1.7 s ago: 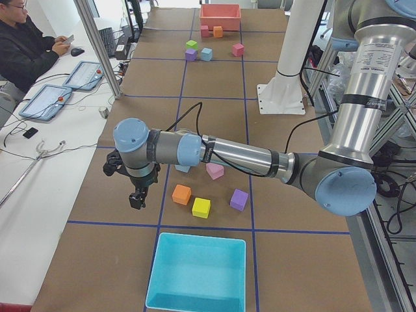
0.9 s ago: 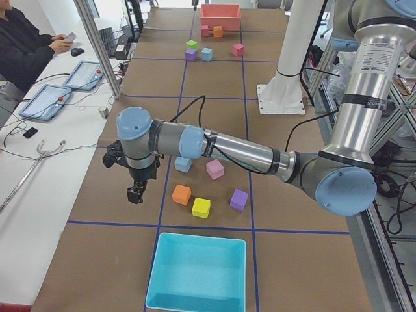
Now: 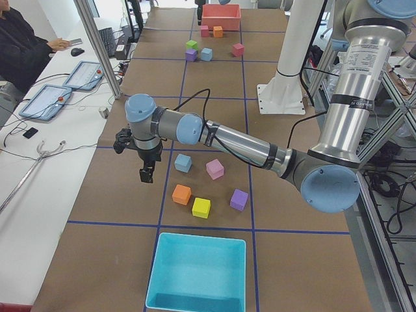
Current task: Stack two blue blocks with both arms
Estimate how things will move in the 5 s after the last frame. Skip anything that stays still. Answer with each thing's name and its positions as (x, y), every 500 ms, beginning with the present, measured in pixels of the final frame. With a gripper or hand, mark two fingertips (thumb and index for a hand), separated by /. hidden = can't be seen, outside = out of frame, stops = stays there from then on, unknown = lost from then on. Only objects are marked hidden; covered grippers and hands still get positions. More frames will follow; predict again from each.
hand on the left: (64, 40)/(70, 43) outside outside outside outside outside (77, 45)/(85, 50) stops
hand on the right: (61, 38)/(66, 41) outside outside outside outside outside outside (104, 32)/(110, 31) (102, 31)/(108, 31) (100, 31)/(105, 30) outside
robot's left gripper: (150, 182)/(158, 162) (159, 167)/(165, 150) (170, 159)/(175, 144) (171, 159)/(176, 144) (170, 160)/(176, 145) (172, 165)/(178, 150) (172, 165)/(177, 151) (172, 165)/(177, 150) (172, 165)/(177, 150) (174, 167)/(179, 153) (178, 167)/(184, 153)
robot's right gripper: (200, 25)/(200, 20) (200, 35)/(203, 30) (202, 42)/(206, 36) (204, 47)/(208, 41) (203, 52)/(207, 45) (204, 53)/(207, 46) (204, 53)/(208, 46) (203, 54)/(206, 48) stops

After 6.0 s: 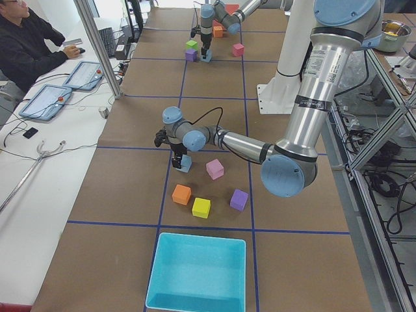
light blue block: (183, 163) (183, 161) (182, 159) (182, 156) (181, 145) (179, 132) (177, 123) (176, 115) (177, 109) (178, 103) (182, 97)
light blue block: (206, 56) (205, 57) (205, 58) (204, 58) (205, 68) (205, 77) hidden hidden hidden (202, 94) (202, 94)
hand on the left: (75, 45)/(81, 50) (76, 46)/(81, 50) (76, 46)/(81, 50) (76, 46)/(82, 49) (76, 46)/(82, 49) (76, 46)/(82, 49) (76, 46)/(82, 49) (75, 45)/(81, 49) (74, 43)/(80, 46) (72, 40)/(79, 43) (70, 41)/(75, 43)
robot's left gripper: (179, 168)/(185, 155) (181, 169)/(185, 158) (182, 168)/(185, 160) (180, 161)/(184, 153) (179, 148)/(182, 141) (178, 135)/(179, 127) (177, 125)/(176, 117) (176, 119)/(175, 111) (176, 113)/(175, 106) (179, 107)/(177, 100) (182, 100)/(179, 93)
robot's right gripper: (205, 58)/(208, 52) (205, 58)/(207, 54) (205, 58)/(206, 54) (204, 58)/(205, 55) (205, 68)/(206, 64) (205, 80)/(205, 75) (201, 87)/(202, 83) (202, 93)/(203, 88) (202, 95)/(203, 90) (202, 95)/(202, 89) (197, 87)/(198, 79)

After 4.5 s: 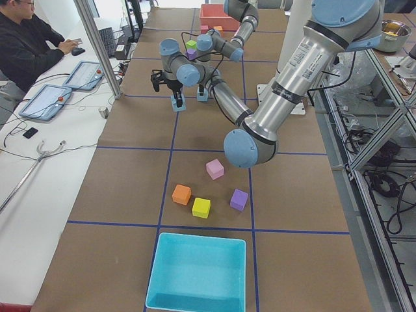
light blue block: (178, 103) (182, 97) (187, 92) (191, 90) (196, 87) (200, 85) stops
robot's left gripper: (179, 107)/(177, 100) (182, 99)/(180, 93) (189, 94)/(188, 88) (191, 87)/(191, 81) (195, 88)/(195, 82) (200, 89)/(201, 83) (201, 88)/(202, 82) (201, 89)/(202, 83) (201, 88)/(202, 79) (197, 86)/(199, 75) (181, 91)/(185, 80)
robot's right gripper: (201, 95)/(202, 88) (196, 86)/(198, 78) (193, 74)/(195, 67) (191, 65)/(192, 58) (190, 62)/(191, 55) (189, 60)/(190, 53) (189, 60)/(190, 53) (189, 60)/(190, 53) (189, 60)/(190, 53) (189, 57)/(190, 50) (184, 43)/(186, 37)

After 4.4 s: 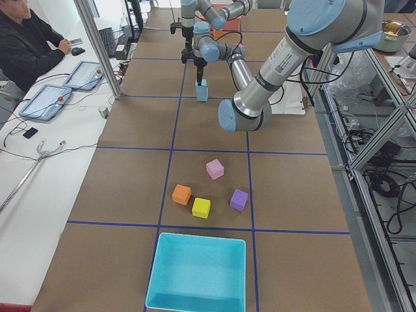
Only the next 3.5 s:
robot's left gripper: (199, 86)/(201, 76) (185, 89)/(188, 78) (163, 99)/(170, 88) (139, 128)/(150, 114) (125, 165)/(138, 147) (122, 190)/(136, 170) (128, 209)/(142, 187) (134, 218)/(146, 196)
robot's right gripper: (189, 58)/(190, 52) (186, 48)/(187, 42) (181, 24)/(183, 19) (183, 14)/(186, 8) (191, 9)/(193, 3) (202, 7)/(202, 1) stops

